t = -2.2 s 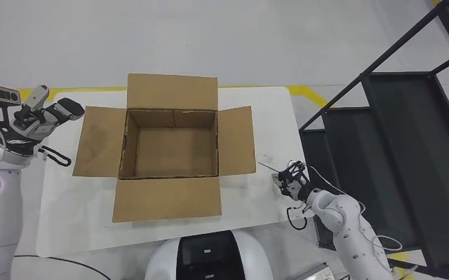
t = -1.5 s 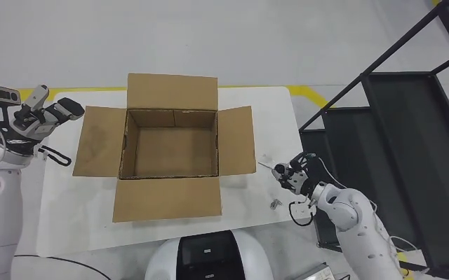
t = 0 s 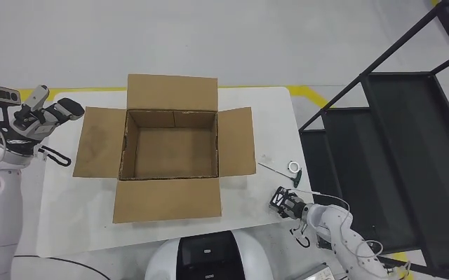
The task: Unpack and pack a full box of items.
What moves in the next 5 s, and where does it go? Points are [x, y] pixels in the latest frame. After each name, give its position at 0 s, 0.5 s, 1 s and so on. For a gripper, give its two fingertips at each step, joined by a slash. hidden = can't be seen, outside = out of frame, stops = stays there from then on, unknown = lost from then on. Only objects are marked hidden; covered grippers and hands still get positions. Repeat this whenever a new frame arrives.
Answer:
small metal part: [274, 204] [272, 188] [269, 162] [260, 155] [244, 153] [229, 146] [211, 145] [195, 153] [200, 159] stops
robot's right gripper: [269, 208]/[279, 192] [267, 187]/[273, 179] [267, 157]/[275, 150] [242, 153]/[250, 146] [246, 156]/[254, 149] [240, 151]/[248, 142] [196, 148]/[202, 137] [182, 161]/[193, 137] [210, 148]/[234, 108] [255, 161]/[283, 137] [271, 186]/[295, 163]

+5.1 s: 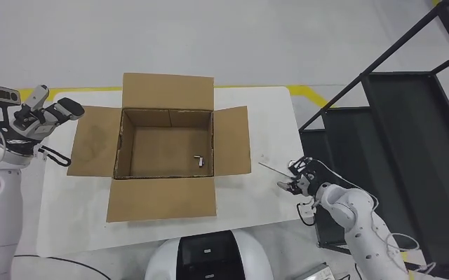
green T-handle hex key: [284, 174] [284, 174] [284, 174] [282, 175] [281, 171] [286, 155] [241, 139] [200, 130] [177, 149] [173, 157] [173, 157]
white tape roll: [294, 167] [294, 167] [294, 167] [284, 162] [270, 156] [268, 155] hidden hidden hidden [268, 155] [268, 155]
clear tape strip: [265, 157] [265, 157] [265, 157] [262, 155] [256, 151] [254, 150] hidden hidden hidden [254, 150] [254, 150]
robot's right gripper: [276, 186]/[301, 165] [278, 186]/[306, 175] [283, 184]/[306, 181] [285, 183]/[299, 182] [294, 181]/[294, 181] [299, 160]/[300, 160] [269, 134]/[269, 133] [212, 125]/[212, 125] [178, 134]/[190, 124] [202, 126]/[228, 95] [266, 134]/[297, 123]

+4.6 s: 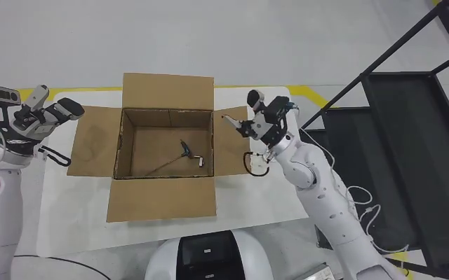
white tape roll: [268, 155] [268, 155] [268, 155] [268, 155] [268, 153] [276, 136] [243, 137] [200, 143] [173, 146] [170, 144] [167, 141]
robot's left gripper: [80, 101]/[41, 88] [80, 101]/[41, 88] [80, 101]/[41, 88] [80, 101]/[41, 88] [80, 101]/[41, 88] [80, 101]/[41, 88] [80, 101]/[41, 88] [80, 101]/[41, 88] [74, 102]/[40, 87] [50, 112]/[31, 90] [77, 136]/[69, 109]
robot's right gripper: [221, 120]/[250, 92] [268, 142]/[298, 131] [266, 154]/[281, 150] [264, 155]/[277, 153] [269, 154]/[269, 154] [283, 137]/[283, 137] [239, 120]/[239, 120] [188, 135]/[188, 134] [161, 151]/[180, 124] [212, 136]/[236, 108] [238, 145]/[261, 133]

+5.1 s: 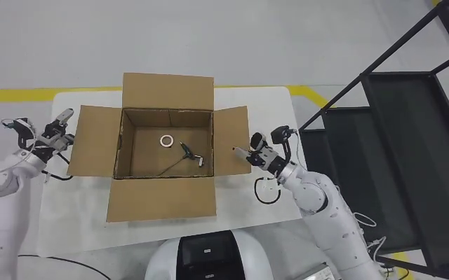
cardboard box: [163, 146] [163, 146] [163, 147] [163, 147] [163, 147] [163, 147] [163, 138] [163, 132] stops
robot's left gripper: [82, 136]/[69, 109] [98, 129]/[64, 106] [129, 137]/[117, 117] [127, 134]/[128, 124] [104, 118]/[83, 106] [94, 119]/[69, 106] [90, 120]/[65, 108] [94, 121]/[70, 110] [101, 141]/[79, 135] [120, 147]/[117, 139] [118, 144]/[116, 135]
robot's right gripper: [233, 150]/[253, 137] [202, 170]/[216, 142] [168, 188]/[186, 152] [163, 189]/[181, 152] [207, 202]/[218, 171] [212, 235]/[217, 202] [207, 234]/[202, 198] [199, 200]/[196, 168] [180, 171]/[193, 144] [193, 122]/[214, 104] [199, 96]/[223, 93]

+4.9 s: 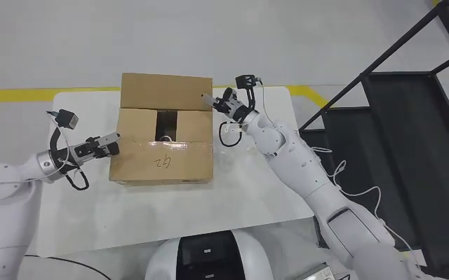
cardboard box: [163, 132] [162, 139] [160, 145] stops
robot's left gripper: [119, 144]/[117, 136] [118, 143]/[117, 135] [123, 144]/[124, 136] [123, 136]/[120, 130] [119, 132]/[113, 123] [118, 131]/[117, 118] stops
robot's right gripper: [201, 97]/[225, 93] [187, 99]/[207, 96] [190, 112]/[200, 94] [187, 149]/[196, 123] [187, 155]/[198, 129] [191, 150]/[202, 122] [224, 166]/[241, 139] [240, 165]/[265, 144] [241, 153]/[263, 144] [241, 156]/[268, 145] [245, 154]/[260, 148]

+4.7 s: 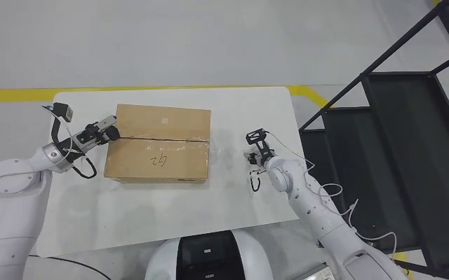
clear tape strip: [250, 150] [251, 145] [252, 139] [241, 135] [197, 132] [161, 133] [161, 139] [155, 139] [146, 137] [144, 137] [140, 136]
robot's right gripper: [242, 156]/[265, 146] [252, 149]/[254, 148] [248, 141]/[248, 141] [243, 137]/[243, 136] [188, 143]/[187, 143] [156, 133]/[156, 133] [159, 143]/[159, 143] [156, 142]/[156, 142] [143, 138]/[143, 138] [141, 137]/[141, 137] [135, 135]/[135, 134]

